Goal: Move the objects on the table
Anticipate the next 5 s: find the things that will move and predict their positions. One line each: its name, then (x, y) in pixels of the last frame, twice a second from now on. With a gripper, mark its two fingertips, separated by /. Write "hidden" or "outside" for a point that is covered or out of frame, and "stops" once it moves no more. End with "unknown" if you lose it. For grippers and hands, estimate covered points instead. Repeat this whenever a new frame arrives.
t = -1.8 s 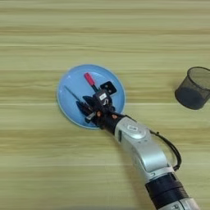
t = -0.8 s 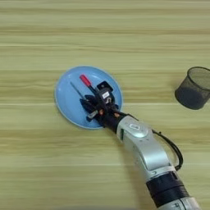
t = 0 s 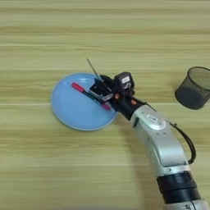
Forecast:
yellow-handled screwdriver: (99, 78) (146, 80) (149, 92) (150, 92) (151, 93) (151, 93) (151, 93) hidden hidden (151, 93) (151, 93)
black robot gripper: (95, 78)/(100, 75) (141, 78)/(147, 77) (145, 90)/(151, 89) (144, 91)/(153, 89) (144, 91)/(155, 90) (139, 88)/(158, 86) (134, 85)/(161, 82) (125, 82)/(155, 75) (113, 78)/(140, 68) (95, 78)/(121, 67) (85, 84)/(108, 72)

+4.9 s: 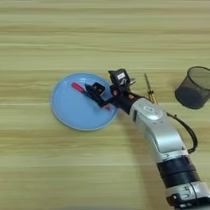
blue plate: (85, 102) (85, 102) (85, 103) (85, 104) (86, 105) stops
black and silver cube: (97, 91) (97, 91) (96, 91) (96, 92) (108, 83) (120, 73) (128, 77) (131, 85) (130, 86) (129, 87) (129, 88)
red and black marker: (91, 96) (90, 97) (90, 99) (89, 100) stops
black robot gripper: (85, 84)/(109, 71) (85, 86)/(106, 75) (86, 88)/(103, 80) (86, 91)/(100, 84) (98, 81)/(113, 75) (111, 71)/(126, 66) (120, 74)/(135, 71) (124, 82)/(139, 79) (123, 83)/(138, 80) (122, 84)/(137, 81) (120, 82)/(139, 79)

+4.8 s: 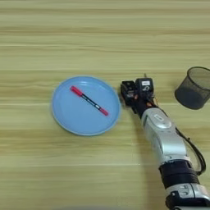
blue plate: (86, 106) (86, 106) (86, 106) (86, 106) (86, 106) (87, 106) (88, 107) (89, 107) (90, 108) (92, 109) (94, 108)
red and black marker: (89, 100) (89, 100) (89, 100) (89, 100) (89, 100) (90, 101) (91, 102) (92, 103) (92, 102) (93, 100) (98, 93)
black robot gripper: (121, 84)/(137, 81) (119, 79)/(142, 76) (116, 73)/(148, 71) (102, 83)/(130, 76) (88, 93)/(113, 81) (80, 99)/(101, 86) (81, 101)/(98, 91) (83, 103)/(95, 95) (85, 101)/(91, 96) (87, 98)/(91, 95) (92, 91)/(96, 88)

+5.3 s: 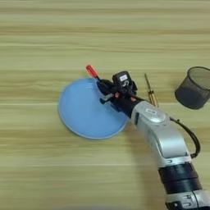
yellow-handled screwdriver: (151, 93) hidden (151, 93) (151, 93) (151, 93) (151, 93) (151, 93) (156, 90) (158, 90) stops
red and black marker: (103, 84) (125, 78) (138, 82) (144, 85) (144, 89) (143, 91) (143, 90) (140, 87) stops
black robot gripper: (97, 82)/(101, 79) (119, 76)/(123, 74) (132, 80)/(137, 78) (139, 83)/(143, 81) (139, 87)/(144, 86) (138, 89)/(142, 87) (138, 89)/(142, 87) (138, 90)/(152, 87) (140, 82)/(164, 77) (146, 72)/(180, 67) (169, 73)/(203, 71)

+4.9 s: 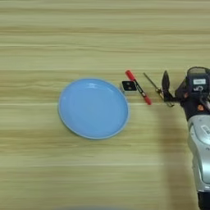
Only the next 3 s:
black robot gripper: (166, 70)/(201, 68) (183, 83)/(208, 83) (180, 90)/(208, 89) (179, 98)/(208, 97) (178, 96)/(208, 96) (177, 93)/(207, 92) (175, 89)/(206, 89)

